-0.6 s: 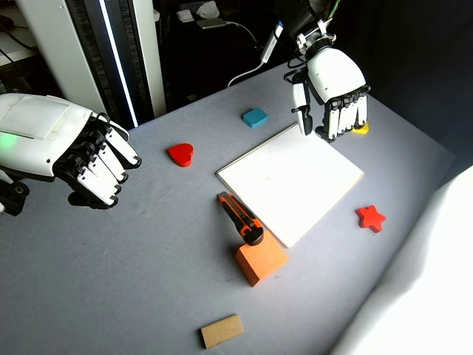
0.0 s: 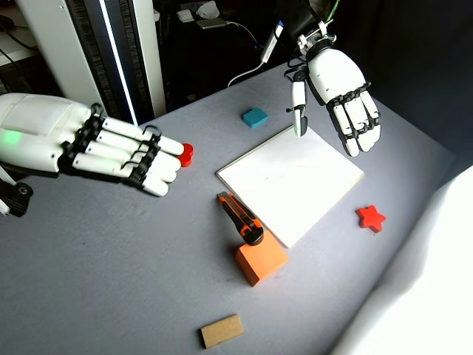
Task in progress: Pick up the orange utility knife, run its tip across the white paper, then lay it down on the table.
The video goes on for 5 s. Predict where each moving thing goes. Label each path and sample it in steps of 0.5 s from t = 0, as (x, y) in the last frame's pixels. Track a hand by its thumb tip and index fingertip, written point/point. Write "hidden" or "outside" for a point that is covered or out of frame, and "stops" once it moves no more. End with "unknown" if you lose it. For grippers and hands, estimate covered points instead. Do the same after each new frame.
orange and black utility knife: (241, 219) (241, 219) (241, 219) (241, 219) (241, 219) (241, 219) (242, 221) (245, 218) (245, 214) (255, 199) (273, 177)
orange cube: (262, 258) (262, 258) (262, 258) (262, 258) (262, 258) (262, 259) (263, 260) (263, 262) (257, 271) (255, 275) (255, 275)
left robot hand: (135, 154)/(182, 149) (161, 184)/(219, 168) (188, 215)/(257, 186) (211, 222)/(277, 200) (217, 227)/(277, 206) (215, 235)/(273, 209) (223, 234)/(276, 212) (237, 227)/(271, 215) (247, 234)/(268, 211) (266, 219)/(279, 195) (289, 189)/(299, 171)
right robot hand: (300, 135)/(353, 155) (300, 135)/(351, 156) (301, 134)/(349, 157) (299, 136)/(346, 158) (296, 139)/(343, 160) (291, 138)/(336, 160) (292, 138)/(337, 159) (293, 138)/(339, 159) (294, 139)/(339, 160) (303, 138)/(349, 158) (317, 137)/(365, 154)

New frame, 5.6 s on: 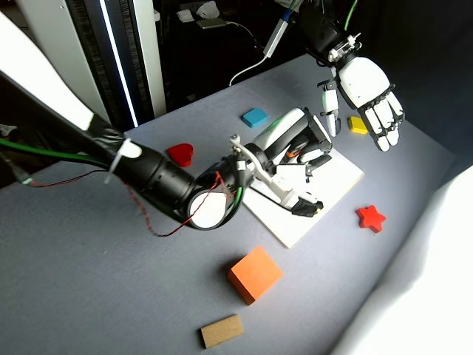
orange and black utility knife: (295, 151) (300, 149) (301, 152) (282, 166) (275, 174) (257, 196) (231, 224) hidden (234, 242) stops
left robot hand: (318, 154)/(323, 142) (322, 153)/(326, 142) (322, 158)/(325, 145) (304, 170)/(307, 157) (299, 179)/(303, 164) (274, 209)/(286, 190) (221, 253)/(243, 228) (209, 243)/(238, 230) (208, 216)/(252, 216) (157, 188)/(185, 195) (141, 177)/(144, 205)
right robot hand: (334, 135)/(384, 150) (334, 136)/(383, 152) (335, 138)/(383, 153) (336, 136)/(384, 150) (336, 138)/(385, 152) (325, 141)/(373, 158) (296, 145)/(337, 169) (271, 148)/(307, 176) (265, 147)/(301, 175) (265, 147)/(295, 175) (275, 142)/(294, 158)

